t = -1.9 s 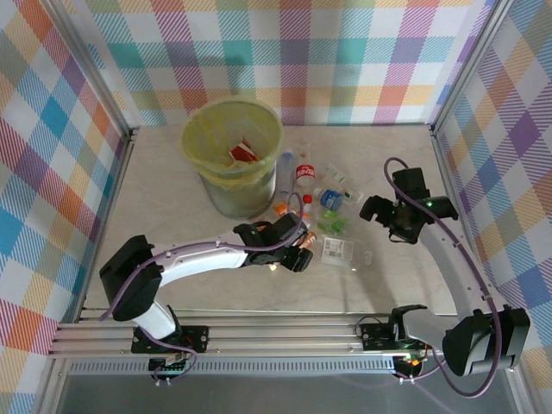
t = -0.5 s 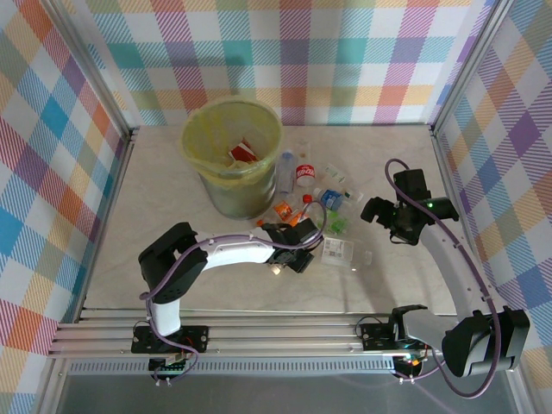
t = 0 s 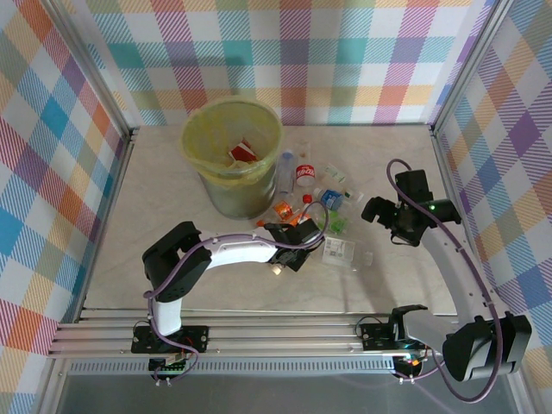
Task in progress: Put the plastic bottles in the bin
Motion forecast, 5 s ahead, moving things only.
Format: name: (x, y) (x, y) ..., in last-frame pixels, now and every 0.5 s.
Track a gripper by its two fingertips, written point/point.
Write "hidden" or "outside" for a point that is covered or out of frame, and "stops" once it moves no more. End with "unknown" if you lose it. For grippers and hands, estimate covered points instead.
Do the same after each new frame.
brown-label bottle: (296, 251) (296, 208) (257, 136) (227, 109) (226, 135) (227, 157) (235, 162) stops
robot's left gripper: (286, 248)/(298, 256) (289, 222)/(302, 230) (242, 132)/(258, 137) (217, 119)/(231, 124) (213, 130)/(233, 139) (211, 129)/(234, 140) (193, 110)/(229, 120) (203, 140)/(241, 151) (252, 198)/(284, 214) (275, 224)/(301, 238) (270, 226)/(293, 238)
robot's right gripper: (371, 215)/(400, 230) (366, 215)/(396, 228) (358, 222)/(387, 234) (355, 220)/(383, 232) (355, 220)/(383, 232) (356, 218)/(383, 231) (359, 208)/(387, 221) (365, 205)/(393, 220) stops

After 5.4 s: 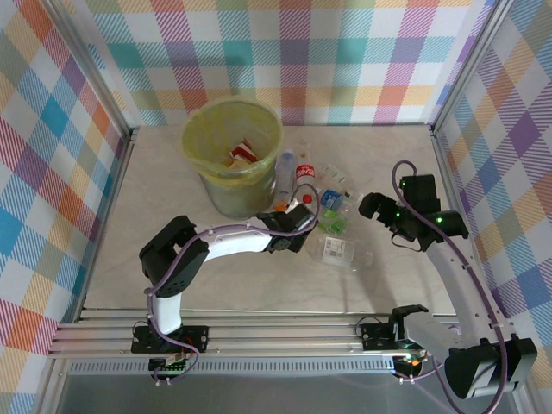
orange-label bottle with yellow cap: hidden hidden hidden hidden (298, 167) (255, 120) (240, 116) (234, 126) (228, 136) (222, 144) (216, 151)
robot's left gripper: (276, 224)/(296, 235) (279, 224)/(298, 234) (279, 228)/(295, 237) (282, 227)/(297, 236) (285, 187)/(303, 197) (229, 120)/(249, 124) (221, 116)/(235, 128) (223, 123)/(233, 137) (220, 124)/(233, 144) (217, 117)/(234, 141) (196, 90)/(226, 116)
robot's right gripper: (366, 207)/(395, 222) (366, 207)/(395, 222) (366, 207)/(394, 222) (366, 207)/(394, 222) (366, 206)/(394, 221) (363, 207)/(390, 221) (362, 206)/(389, 221) (362, 203)/(389, 218) (358, 204)/(385, 218) (353, 205)/(380, 218) (345, 187)/(373, 195)

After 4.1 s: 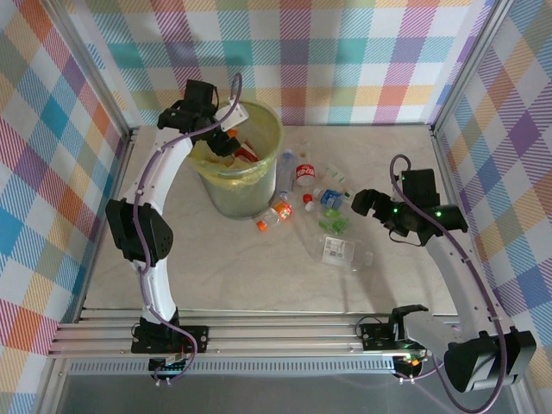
orange-label bottle with yellow cap: (227, 138) (221, 145) (215, 152) (213, 155) (213, 155) (214, 155) (214, 155) (214, 155) (214, 155) hidden hidden
clear bottle with white and green label: (341, 182) (341, 182) (341, 182) (341, 182) (343, 182) (344, 181) (349, 173) (347, 156) (320, 147) (295, 154) (284, 149)
robot's left gripper: (219, 121)/(233, 143) (216, 113)/(234, 138) (191, 93)/(224, 117) (176, 131)/(211, 133) (161, 145)/(197, 138) (160, 147)/(195, 138) (160, 147)/(195, 138) (168, 152)/(201, 141) (224, 151)/(251, 144) (260, 145)/(285, 143) (273, 138)/(294, 135)
robot's right gripper: (357, 204)/(384, 218) (352, 203)/(379, 216) (343, 185)/(371, 191) (336, 179)/(362, 176) (327, 184)/(351, 176) (330, 185)/(350, 178) (341, 182)/(354, 177) (344, 144)/(360, 141) (302, 153)/(315, 148) (281, 160)/(292, 151) (276, 163)/(287, 154)

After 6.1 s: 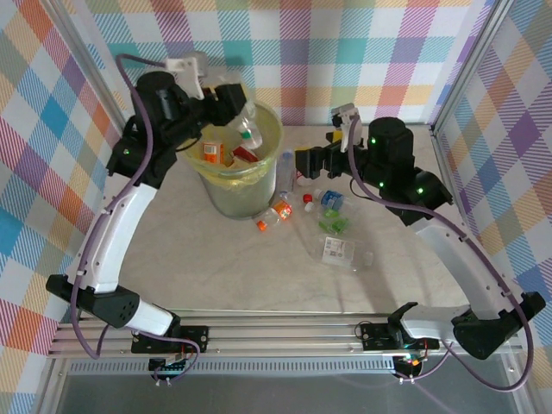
clear bottle with white and green label: (239, 112) (220, 122) (214, 135) (216, 150) (217, 160) stops
red-label cola bottle: (304, 171) (304, 171) (304, 171) (304, 171) (304, 171) (304, 171) (305, 170) (306, 169) (307, 167) (308, 163) (310, 145)
robot's left gripper: (225, 89)/(241, 88) (203, 92)/(223, 93) (211, 128)/(228, 129) (210, 146)/(233, 145) (199, 137)/(232, 135) (186, 130)/(220, 126) (179, 138)/(214, 131) stops
robot's right gripper: (296, 151)/(325, 137) (309, 148)/(342, 143) (313, 152)/(347, 150) (316, 151)/(349, 151) (320, 152)/(349, 157) (307, 155)/(331, 159) (301, 171)/(321, 176) (300, 172)/(317, 176) (301, 169)/(318, 173) (303, 168)/(315, 171) (305, 145)/(317, 148)

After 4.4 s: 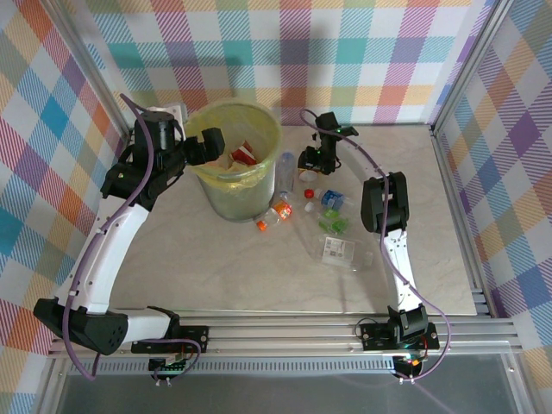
red-label cola bottle: (308, 165) (310, 154) (314, 108) (289, 126) (275, 125) (262, 124) (249, 121) (238, 114) (231, 112) (235, 129) (242, 152)
robot's left gripper: (180, 142)/(215, 135) (180, 141)/(214, 135) (198, 118)/(229, 112) (243, 101)/(268, 98) (260, 103)/(282, 100) (260, 99)/(270, 98) (216, 63)/(230, 61) (203, 63)/(218, 61) (211, 84)/(224, 81) (213, 98)/(230, 93) (219, 111)/(241, 106)
robot's right gripper: (303, 168)/(315, 171) (305, 156)/(316, 159) (307, 116)/(319, 117) (287, 139)/(298, 135) (268, 151)/(277, 143) (261, 153)/(280, 137) (292, 153)/(321, 135) (305, 163)/(338, 151) (307, 164)/(340, 153) (304, 167)/(337, 159) (306, 168)/(339, 160)

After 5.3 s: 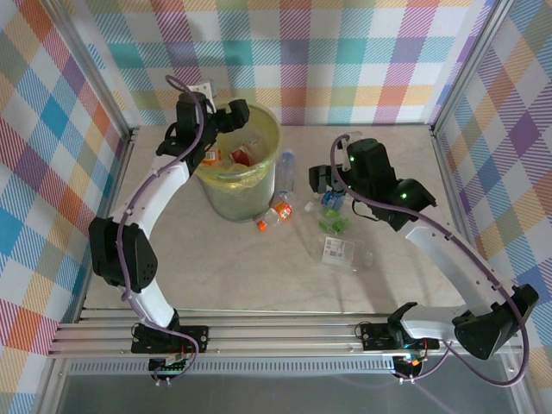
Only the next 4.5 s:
blue-label bottle: (334, 201) (334, 201) (333, 200) (333, 199) (333, 198) (334, 195) (333, 195) (332, 188) stops
robot's left gripper: (213, 111)/(241, 104) (192, 114)/(223, 107) (177, 147)/(208, 138) (177, 149)/(207, 139) (177, 150)/(208, 140) (178, 151)/(209, 140) (179, 151)/(209, 140) (180, 151)/(210, 141) (182, 151)/(212, 141) (185, 151)/(215, 141)
robot's right gripper: (317, 171)/(351, 166) (346, 187)/(378, 188) (341, 205)/(369, 198) (336, 208)/(362, 198) (341, 204)/(366, 198) (336, 204)/(361, 200) (340, 202)/(366, 195) (335, 199)/(357, 190) (332, 201)/(353, 188) (331, 201)/(345, 192)

